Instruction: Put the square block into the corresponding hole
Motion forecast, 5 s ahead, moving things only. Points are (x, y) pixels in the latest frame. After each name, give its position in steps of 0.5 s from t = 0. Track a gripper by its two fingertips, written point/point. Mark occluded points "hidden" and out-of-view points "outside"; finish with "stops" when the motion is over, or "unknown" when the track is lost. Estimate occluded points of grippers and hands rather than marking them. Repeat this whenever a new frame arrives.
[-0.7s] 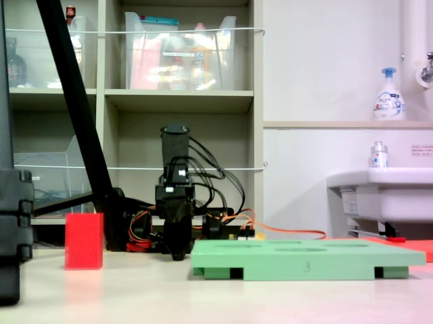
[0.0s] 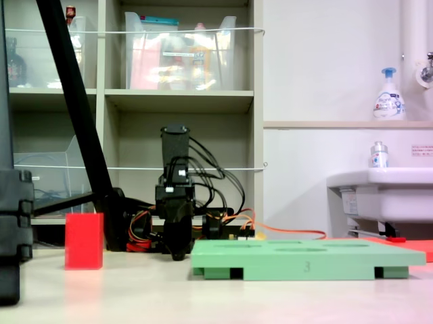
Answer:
red square block: (84, 241) (84, 241) (84, 241) (84, 241) (84, 241) (92, 240) (106, 238) (172, 214) (252, 184) (284, 205) (291, 216)
black robot gripper: (176, 259)/(181, 259) (159, 200)/(189, 203) (129, 171)/(182, 184) (81, 183)/(150, 212) (58, 205)/(133, 240) (66, 223)/(128, 249) (85, 234)/(125, 242) (153, 212)/(192, 215) (233, 184)/(271, 182) (265, 205)/(304, 203) (272, 215)/(310, 215)

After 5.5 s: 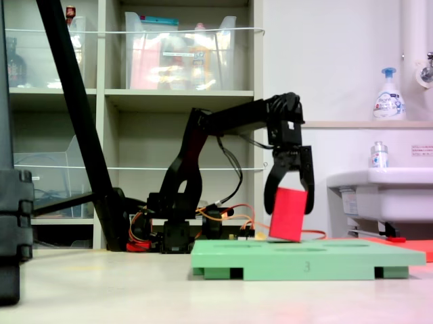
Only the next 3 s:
red square block: (288, 215) (288, 225) (286, 235) (284, 238) stops
black robot gripper: (269, 213)/(307, 213) (270, 223)/(308, 224) (263, 227)/(308, 234) (249, 195)/(312, 214) (218, 184)/(278, 212) (177, 200)/(215, 235) (153, 211)/(177, 249)

